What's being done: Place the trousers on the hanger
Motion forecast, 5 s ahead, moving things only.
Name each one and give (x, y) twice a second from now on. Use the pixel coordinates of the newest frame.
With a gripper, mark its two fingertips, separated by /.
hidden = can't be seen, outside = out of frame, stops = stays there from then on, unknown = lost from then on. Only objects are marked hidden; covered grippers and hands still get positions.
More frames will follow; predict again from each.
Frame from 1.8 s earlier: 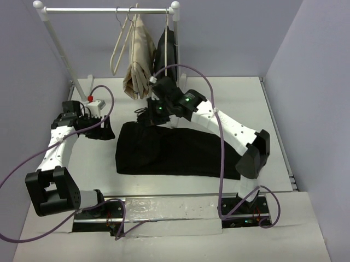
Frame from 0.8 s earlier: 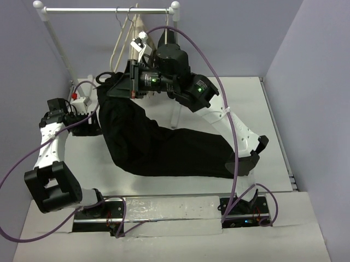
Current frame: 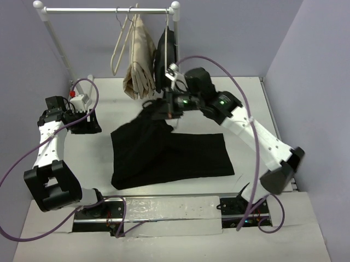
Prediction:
black trousers: (164, 152) (172, 156) (173, 157) (177, 157) (180, 158) stops
cream plastic hanger: (122, 40) (122, 40) (122, 40) (122, 40) (122, 40) (122, 40) (122, 40) (121, 39) (117, 33) (105, 34) (95, 48)
robot's left gripper: (89, 130)/(101, 130) (95, 133)/(107, 134) (100, 135)/(112, 136) (100, 136)/(112, 137) (97, 130)/(109, 133) (75, 53)/(93, 60) (105, 39)/(120, 42) (115, 46)/(127, 49) (116, 47)/(116, 47) (104, 45)/(104, 45) (94, 57)/(94, 57)
robot's right gripper: (152, 118)/(152, 118) (187, 134)/(187, 134) (203, 142)/(204, 142) (212, 144)/(218, 144) (218, 143)/(233, 146) (213, 131)/(227, 134) (213, 135)/(226, 138) (213, 136)/(226, 139) (212, 137)/(225, 139) (212, 137)/(225, 139) (207, 135)/(220, 137)

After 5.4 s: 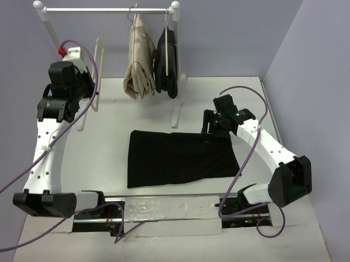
black trousers: (180, 158) (180, 158) (180, 158) (180, 158) (180, 158) (180, 158) (180, 158) (180, 158) (180, 158) (178, 157) (168, 154)
cream plastic hanger: (96, 74) (106, 114) (114, 125) (115, 125) (117, 128) (129, 136) (141, 145) (142, 151) (142, 155) (143, 156) (141, 152)
robot's left gripper: (95, 84)/(95, 84) (104, 126)/(104, 126) (112, 136)/(112, 136) (114, 135)/(114, 135) (114, 136)/(114, 136) (106, 126)/(123, 128) (104, 112)/(113, 109) (120, 145)/(129, 141) (125, 154)/(134, 149) (135, 153)/(135, 153) (121, 141)/(121, 141)
robot's right gripper: (202, 134)/(214, 136) (156, 130)/(167, 131) (113, 121)/(122, 127) (106, 123)/(113, 128) (108, 128)/(109, 128) (123, 138)/(124, 138) (136, 149)/(137, 150) (135, 149)/(136, 149) (137, 158)/(137, 159) (138, 158)/(138, 159) (138, 154)/(139, 154)

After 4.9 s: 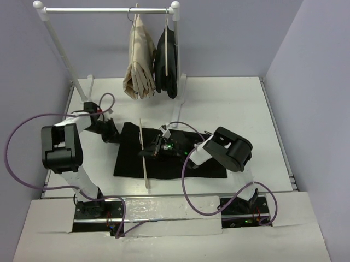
black trousers: (170, 154) (166, 155) (172, 156) (177, 157) stops
cream plastic hanger: (143, 153) (136, 150) (141, 152) (146, 153) (148, 152) (149, 152) (148, 152) (146, 151) stops
robot's left gripper: (125, 142)/(125, 142) (133, 142)/(133, 142) (146, 146)/(146, 146) (147, 150)/(151, 148) (148, 146)/(151, 143) (147, 141)/(148, 139) (148, 145)/(151, 142) (151, 142)/(153, 141) (149, 142)/(150, 141) stops
robot's right gripper: (138, 154)/(139, 155) (129, 150)/(129, 151) (135, 153)/(136, 154) (140, 156)/(140, 156) (143, 153)/(143, 154) (144, 153)/(145, 154) (144, 154)/(144, 155) (141, 152)/(141, 153) (142, 153)/(145, 155) (149, 141)/(153, 143) (147, 138)/(151, 140)

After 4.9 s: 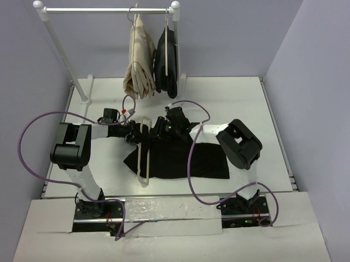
black trousers: (177, 154) (177, 154) (176, 154) (176, 154) (177, 154) (177, 152) (162, 143) (164, 142) (165, 145) stops
cream plastic hanger: (143, 150) (143, 150) (142, 150) (141, 150) (139, 151) (138, 151) (138, 149) (137, 149) stops
robot's left gripper: (148, 141)/(148, 141) (147, 141)/(147, 141) (145, 141)/(145, 141) (142, 141)/(142, 141) (140, 141)/(140, 141) (139, 141)/(139, 141) (139, 140)/(139, 140) (139, 140)/(139, 140) (137, 142)/(137, 142) stops
robot's right gripper: (147, 137)/(151, 139) (145, 139)/(148, 141) (148, 141)/(148, 141) (148, 139)/(148, 139) (149, 138)/(149, 138) (150, 130)/(150, 130) (145, 120)/(145, 120) (156, 121)/(156, 121) (182, 132)/(182, 132) (189, 138)/(189, 138) (188, 134)/(188, 134)

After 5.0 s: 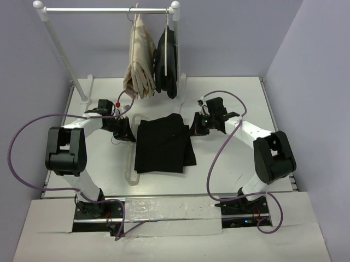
black trousers: (165, 145) (164, 144) (159, 143) (158, 143) (157, 142) (152, 142) (147, 141) (142, 139) (135, 136) (120, 124) (115, 120)
cream plastic hanger: (135, 148) (135, 147) (131, 144) (131, 144) (130, 143) (127, 140) (122, 136) (118, 132) (113, 127) (107, 114) (103, 109)
robot's left gripper: (135, 140)/(135, 140) (135, 140)/(135, 140) (133, 135)/(133, 135) (132, 133)/(132, 133) (132, 132)/(132, 132) (127, 132)/(134, 130) (112, 114)/(126, 113) (94, 119)/(103, 120) (100, 131)/(105, 131) (93, 131)/(104, 133) (93, 133)/(98, 133)
robot's right gripper: (188, 135)/(188, 135) (190, 133)/(190, 133) (185, 122)/(194, 124) (122, 159)/(131, 159) (118, 154)/(125, 155) (119, 153)/(120, 154) (115, 152)/(116, 152) (111, 147)/(111, 147) (103, 141)/(104, 142) (94, 126)/(95, 127) (89, 121)/(90, 121)

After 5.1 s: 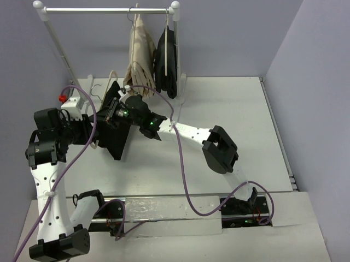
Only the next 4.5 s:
black trousers: (114, 120) (108, 119) (99, 116) (97, 93) (91, 58) (95, 54) (96, 56) (96, 62) stops
cream plastic hanger: (103, 109) (95, 108) (82, 105) (79, 76) (71, 35) (75, 32) (78, 34) (77, 39) stops
robot's left gripper: (93, 132)/(98, 132) (95, 130)/(95, 130) (84, 125)/(84, 125) (78, 94)/(78, 94) (70, 59)/(70, 59) (78, 54)/(78, 54) (74, 55)/(84, 55) (67, 55)/(84, 53) (70, 88)/(90, 89) (88, 141)/(105, 142)
robot's right gripper: (88, 120)/(89, 120) (86, 119)/(86, 120) (91, 121)/(95, 125) (112, 128)/(117, 129) (127, 140)/(132, 141) (127, 140)/(132, 141) (129, 140)/(135, 141) (151, 137)/(157, 139) (185, 126)/(193, 130) (209, 124)/(219, 128)

